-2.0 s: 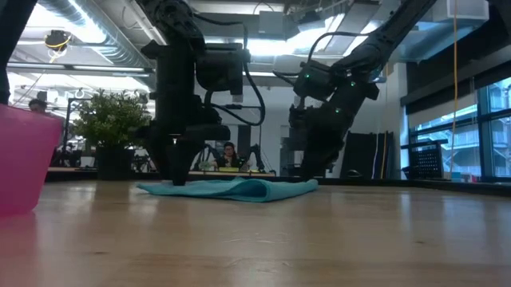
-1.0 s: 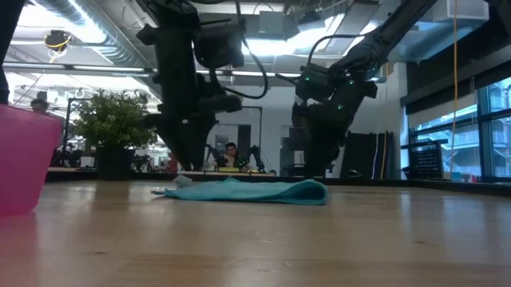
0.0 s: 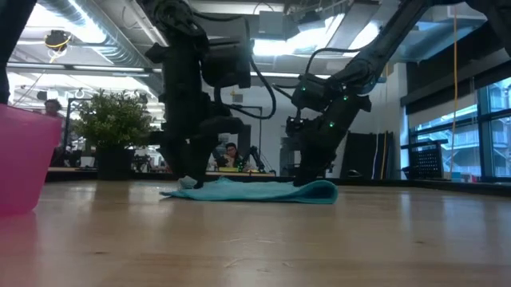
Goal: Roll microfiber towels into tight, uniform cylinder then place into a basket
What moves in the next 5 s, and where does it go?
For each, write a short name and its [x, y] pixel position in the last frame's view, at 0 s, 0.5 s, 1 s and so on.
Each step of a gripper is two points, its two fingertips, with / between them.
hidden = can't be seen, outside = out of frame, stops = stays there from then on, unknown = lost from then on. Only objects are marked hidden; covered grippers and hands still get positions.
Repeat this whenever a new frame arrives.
teal microfiber towel: [253, 191] [259, 191] [259, 191] [259, 191] [259, 191] [257, 186] [254, 180] [248, 168] [265, 172] [273, 175] [271, 179]
robot's left gripper: [188, 194]/[197, 193] [193, 161]/[201, 159] [199, 112]/[207, 107] [197, 111]/[204, 108] [194, 112]/[201, 108] [194, 111]/[201, 107] [191, 112]/[199, 108] [190, 110]/[197, 106] stops
robot's right gripper: [299, 188]/[301, 188] [298, 151]/[297, 152] [352, 143]/[331, 146] [345, 154]/[319, 151] [353, 203]/[326, 193] [339, 204]/[328, 199] [284, 155]/[284, 155] [269, 136]/[269, 136] [284, 146]/[284, 146] [290, 149]/[291, 149] [293, 145]/[298, 142]

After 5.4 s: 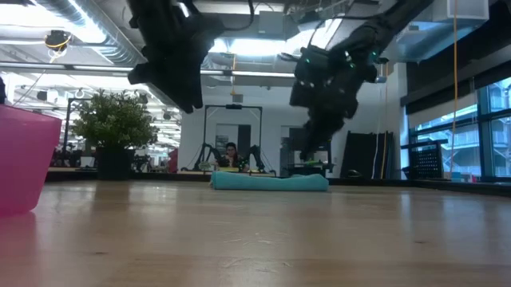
teal microfiber towel: [270, 182] [270, 182] [271, 182] [274, 184] [278, 185] stops
robot's left gripper: [192, 111]/[199, 107] [230, 151]/[237, 149] [221, 181]/[228, 181] [219, 174]/[225, 174] [233, 144]/[239, 142] [235, 186]/[242, 186] [232, 187]/[238, 188] [241, 182]/[245, 183] [245, 147]/[248, 146] [250, 117]/[252, 115] [251, 109]/[252, 106]
robot's right gripper: [303, 151]/[300, 155] [313, 173]/[311, 174] [320, 183]/[317, 188] [318, 169]/[313, 178] [306, 153]/[306, 157] [334, 176]/[337, 179] [340, 190]/[342, 193] [338, 191]/[339, 195] [325, 168]/[324, 175] [334, 148]/[330, 155] [338, 127]/[333, 135]

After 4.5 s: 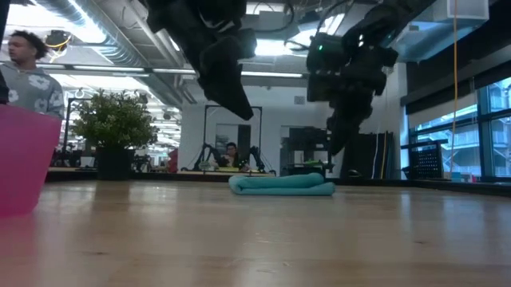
teal microfiber towel: [282, 185] [282, 185] [282, 185] [281, 185] [281, 186] [279, 186] [279, 185] [290, 184] [291, 171] stops
robot's left gripper: [250, 117]/[252, 115] [251, 109]/[252, 106] [250, 110]/[252, 108] [246, 133]/[246, 131] [244, 146]/[245, 145] [242, 146]/[243, 145] [231, 179]/[232, 181] [232, 180]/[232, 184] [236, 167]/[236, 170] [250, 165]/[248, 164] [263, 190]/[264, 193]
robot's right gripper: [334, 148]/[330, 155] [338, 127]/[333, 135] [340, 124]/[335, 134] [334, 127]/[319, 136] [333, 187]/[312, 183] [325, 201]/[312, 197] [316, 199]/[315, 199] [323, 186]/[323, 187] [320, 160]/[319, 160] stops

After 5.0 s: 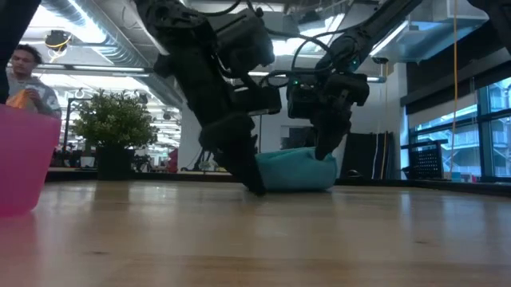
teal microfiber towel: [291, 171] [291, 171] [294, 172] [300, 173] [302, 177] [303, 180] [306, 185] [306, 184] stops
robot's left gripper: [263, 190]/[264, 193] [264, 164]/[266, 167] [265, 160]/[267, 165] [274, 159]/[276, 163] [277, 183]/[277, 187] [271, 190]/[270, 193] [270, 191]/[270, 194] stops
robot's right gripper: [318, 157]/[318, 158] [318, 157]/[318, 157] [318, 157]/[318, 157] [319, 157]/[318, 157] [319, 157]/[318, 157] [332, 171]/[332, 172] [336, 184]/[336, 185] [332, 185]/[334, 188] [318, 150]/[322, 156] [310, 138]/[307, 147] [319, 161]/[313, 170]

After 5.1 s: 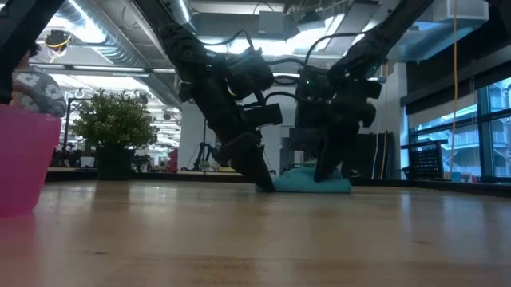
robot's left gripper: [268, 192]/[268, 195] [268, 193]/[268, 195] [264, 197]/[265, 199] [259, 204]/[260, 205] [258, 206]/[258, 206] [259, 205]/[258, 206] [259, 205]/[258, 206] [259, 205]/[259, 206] [260, 205]/[259, 205] [260, 205]/[259, 205] [264, 204]/[264, 204]
robot's right gripper: [321, 171]/[316, 178] [329, 183]/[324, 189] [335, 185]/[329, 193] [348, 187]/[340, 196] [355, 163]/[344, 173] [355, 188]/[340, 187] [357, 202]/[347, 200] [353, 187]/[353, 187] [349, 158]/[348, 159] [338, 163]/[339, 164] [329, 170]/[329, 171]

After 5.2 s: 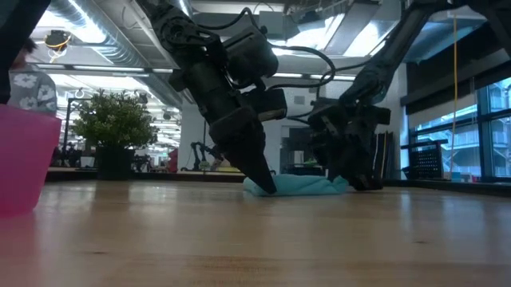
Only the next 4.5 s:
teal microfiber towel: [296, 185] [291, 180] [290, 180] [291, 181] [286, 181] [289, 180] [293, 179] [292, 181] [290, 182] [287, 183]
robot's left gripper: [265, 204]/[265, 204] [266, 173]/[266, 173] [259, 163]/[259, 163] [252, 188]/[252, 188] [250, 190]/[250, 190] [248, 191]/[248, 191] [247, 192]/[247, 192] [240, 195]/[240, 195] stops
robot's right gripper: [332, 185]/[332, 186] [332, 188]/[332, 189] [331, 191]/[332, 192] [328, 189]/[329, 190] [313, 177]/[319, 188] [317, 145]/[321, 155] [346, 133]/[340, 140] [353, 158]/[341, 161] [333, 180]/[324, 178] [329, 199]/[321, 196]

